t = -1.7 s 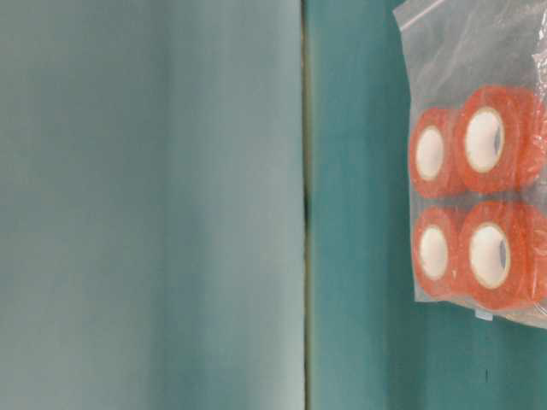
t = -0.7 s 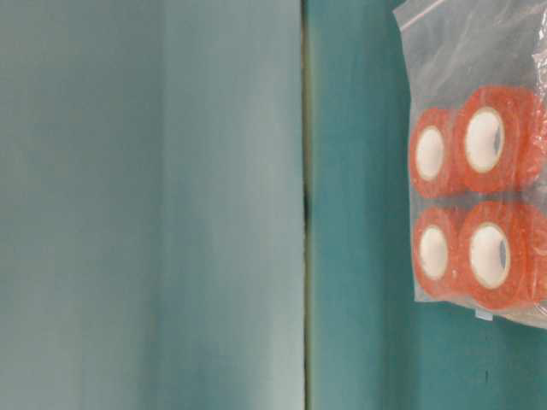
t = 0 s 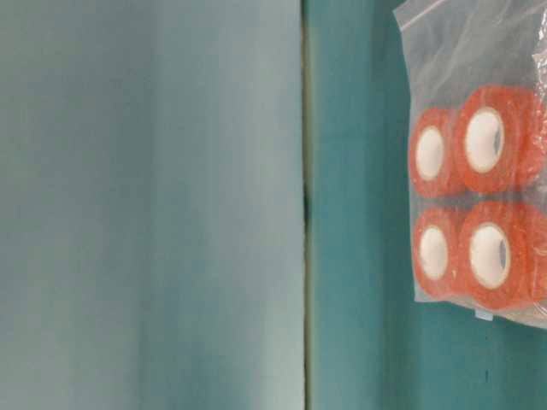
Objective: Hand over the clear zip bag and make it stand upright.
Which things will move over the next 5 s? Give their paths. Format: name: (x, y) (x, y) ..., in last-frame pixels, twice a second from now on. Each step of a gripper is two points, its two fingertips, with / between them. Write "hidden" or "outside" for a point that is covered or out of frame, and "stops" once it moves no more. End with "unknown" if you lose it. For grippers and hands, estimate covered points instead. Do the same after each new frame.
clear zip bag with orange tape rolls: (481, 155) (481, 155) (481, 155) (481, 156) (479, 156) (467, 162) (423, 160) (372, 162) (324, 167) (290, 165) (304, 167)
left gripper: outside (429, 28)/(424, 25) (440, 38)/(434, 33) (453, 49)/(446, 43) (462, 47)/(459, 45) (413, 98)/(411, 95) (345, 111)/(344, 108) (274, 133)/(273, 129) (232, 163)/(230, 161) (201, 170)/(199, 169) (212, 161)/(210, 162)

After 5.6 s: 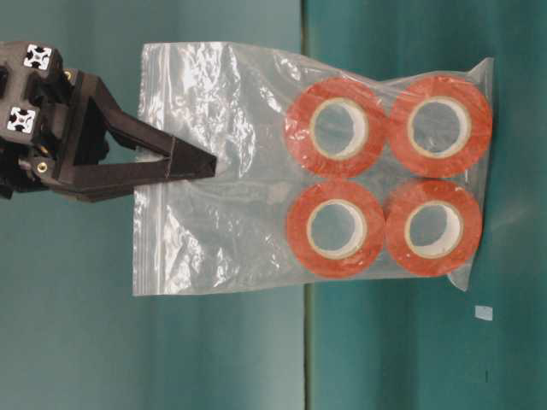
clear zip bag with orange tape rolls: (306, 171) (297, 182) (303, 181) (311, 177) (316, 175) (316, 175) (318, 174) (320, 171) (321, 172) (319, 172) (315, 174)
left gripper: (215, 166)/(213, 168) (208, 169)/(206, 173) (218, 168)/(216, 172) (231, 167)/(229, 170) (240, 166)/(237, 168) (240, 166)/(237, 168) (242, 164)/(240, 166) (246, 160)/(243, 163) (246, 162)/(244, 165) (237, 148)/(229, 172) (189, 124)/(196, 141)
right gripper: outside outside outside outside (295, 352)/(295, 373) (383, 275)/(356, 286) (423, 208)/(385, 226) (429, 189)/(401, 207) (429, 192)/(410, 205) stops

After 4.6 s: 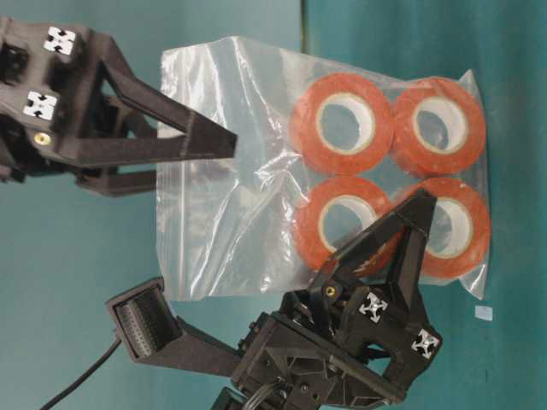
left gripper: (235, 145)/(226, 173) (178, 119)/(189, 133) (156, 84)/(162, 103) (141, 58)/(145, 81) (140, 47)/(143, 71) (138, 36)/(142, 62) (136, 40)/(140, 65) stops

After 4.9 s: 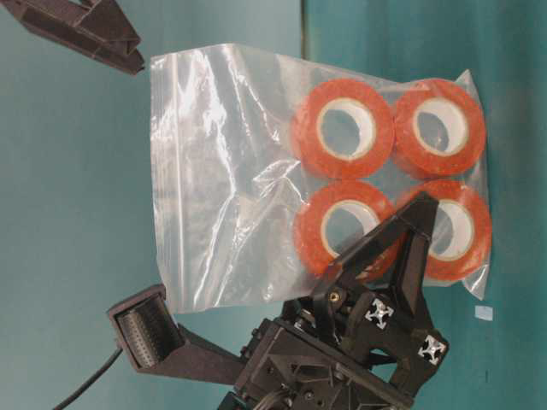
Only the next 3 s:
left gripper: (137, 44)/(141, 67) (137, 44)/(141, 67) (135, 46)/(140, 68) (133, 48)/(138, 71) (136, 47)/(141, 69) (136, 49)/(141, 70) (131, 56)/(136, 76)

